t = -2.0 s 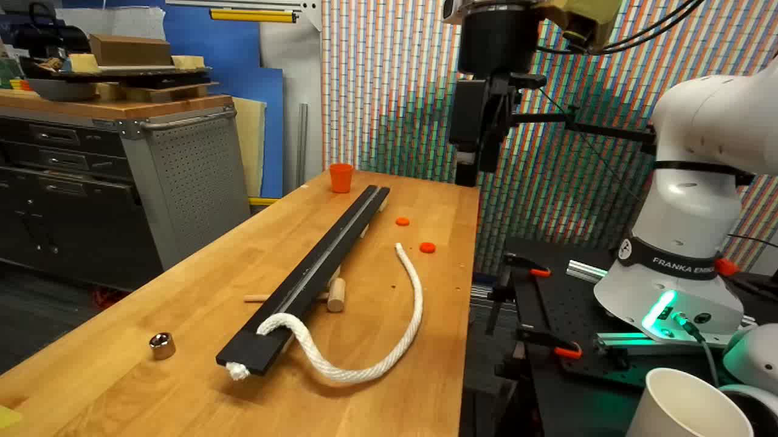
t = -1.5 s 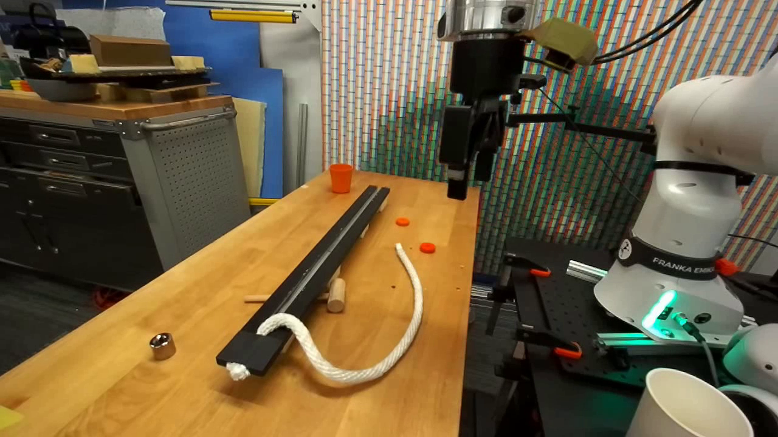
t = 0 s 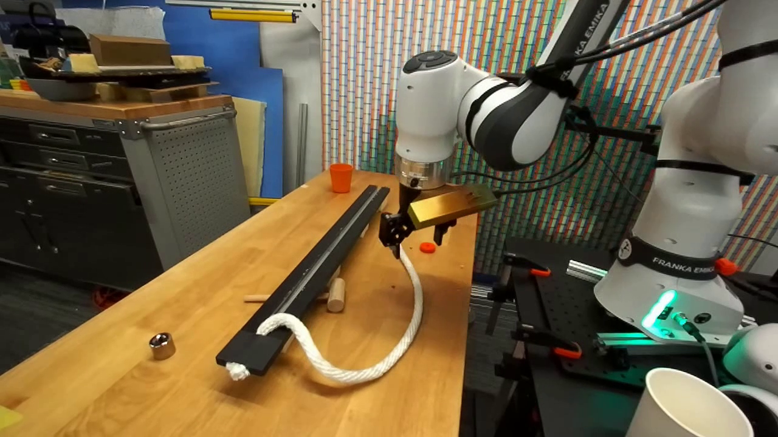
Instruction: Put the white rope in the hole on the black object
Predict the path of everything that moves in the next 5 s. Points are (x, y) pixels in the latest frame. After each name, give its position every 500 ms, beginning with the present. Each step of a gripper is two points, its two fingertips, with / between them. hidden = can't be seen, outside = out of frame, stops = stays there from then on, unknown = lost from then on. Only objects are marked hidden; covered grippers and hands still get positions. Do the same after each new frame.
white rope: (355, 335) (355, 335) (355, 335) (355, 335) (353, 335) (348, 326) (342, 313) (335, 297) (329, 288) (327, 285) (321, 280)
gripper: (435, 243)/(398, 256) (423, 254)/(385, 265) (423, 266)/(391, 275) (413, 270)/(401, 273) (410, 270)/(404, 271) (389, 251)/(383, 252) (379, 227)/(373, 228) (379, 204)/(373, 205) (377, 191)/(371, 192) (377, 192)/(372, 192) (374, 183)/(369, 183)

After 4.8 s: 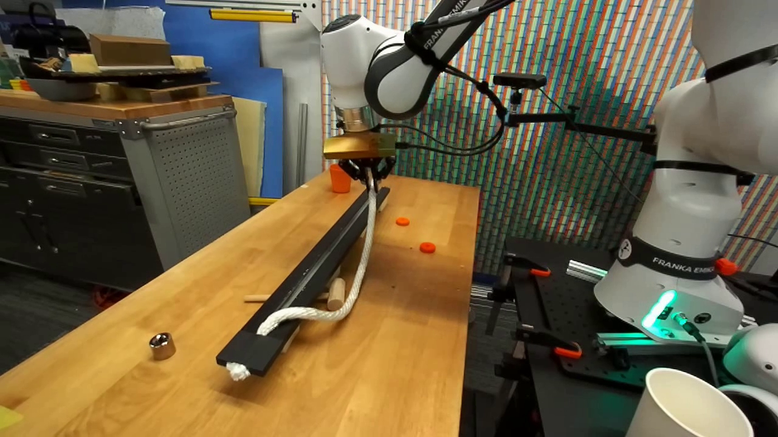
white rope: (325, 283) (315, 275) (309, 273) (309, 276) (310, 271) stops
gripper: (376, 190)/(370, 191) (373, 173)/(368, 173) (368, 190)/(363, 190) (366, 197)/(362, 197) (371, 193)/(367, 193) (371, 191)/(366, 191) (377, 194)/(372, 194) (378, 195)/(374, 195) (383, 194)/(367, 194) (388, 192)/(360, 192) (387, 191)/(358, 190)

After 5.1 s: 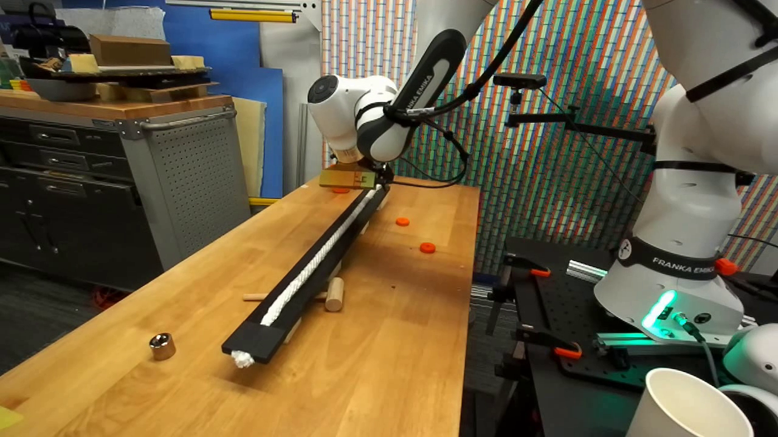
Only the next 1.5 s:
gripper: (385, 188)/(356, 187) (368, 163)/(336, 162) (363, 143)/(327, 146) (368, 151)/(332, 155)

